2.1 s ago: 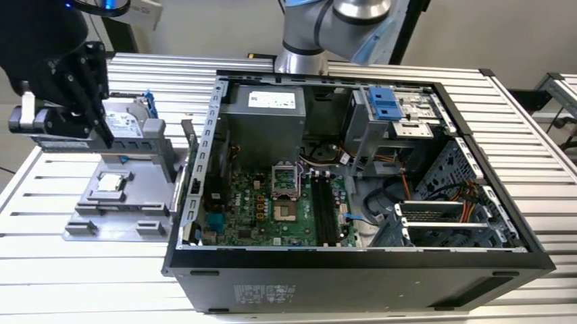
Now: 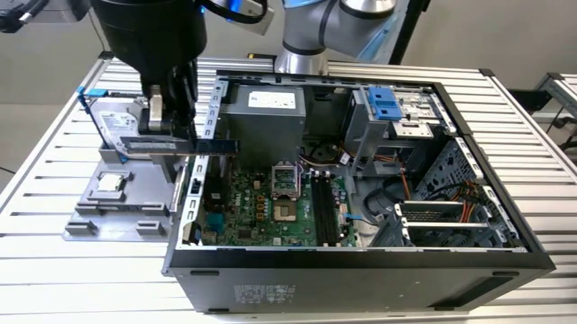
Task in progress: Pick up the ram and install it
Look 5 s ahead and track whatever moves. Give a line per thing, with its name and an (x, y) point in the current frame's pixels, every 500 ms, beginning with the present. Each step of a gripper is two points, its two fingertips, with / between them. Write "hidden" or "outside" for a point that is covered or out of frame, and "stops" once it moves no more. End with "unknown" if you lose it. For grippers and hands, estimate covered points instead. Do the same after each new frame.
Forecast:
RAM stick: (180, 146) (202, 146) (223, 147) (241, 147) (261, 147) (281, 147) (301, 147) (320, 148) (339, 148) (357, 148) (367, 145)
gripper: (192, 147)/(192, 147) (211, 147)/(211, 147) (231, 147)/(231, 147) (249, 147)/(249, 147) (268, 148)/(268, 148) (287, 148)/(287, 148) (305, 148)/(305, 148) (323, 148)/(323, 148) (341, 148)/(341, 148) (359, 148)/(359, 148) (377, 149)/(377, 149)

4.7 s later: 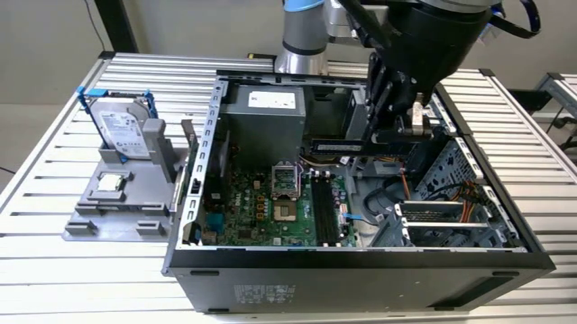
RAM stick: (364, 148) (369, 143) (373, 138) (378, 133) (382, 128) (380, 126) (378, 124) (376, 122) (374, 120) stops
gripper: (366, 149)/(366, 149) (384, 149)/(384, 149) (392, 146)/(392, 146) (389, 138)/(389, 138) (385, 128)/(385, 128) (382, 121)/(382, 121) (382, 120)/(382, 120) (379, 120)/(379, 120) (376, 120)/(376, 120) stops

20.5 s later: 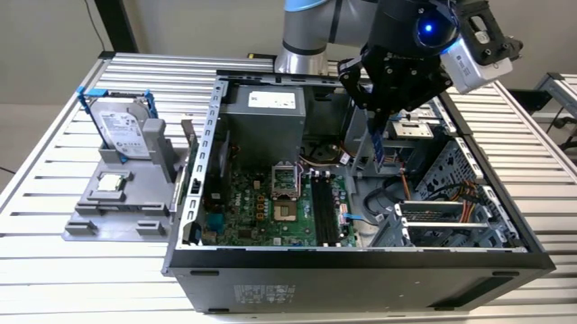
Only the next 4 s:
RAM stick: (374, 132) (368, 137) (364, 143) (362, 148) (360, 151) (359, 155) (358, 158) (357, 162) (355, 167)
gripper: (374, 131)/(374, 131) (368, 135)/(368, 135) (362, 139)/(362, 139) (360, 144)/(360, 144) (358, 148)/(358, 148) (357, 152)/(357, 152) (355, 156)/(355, 156) (354, 160)/(354, 160) (352, 164)/(352, 164)

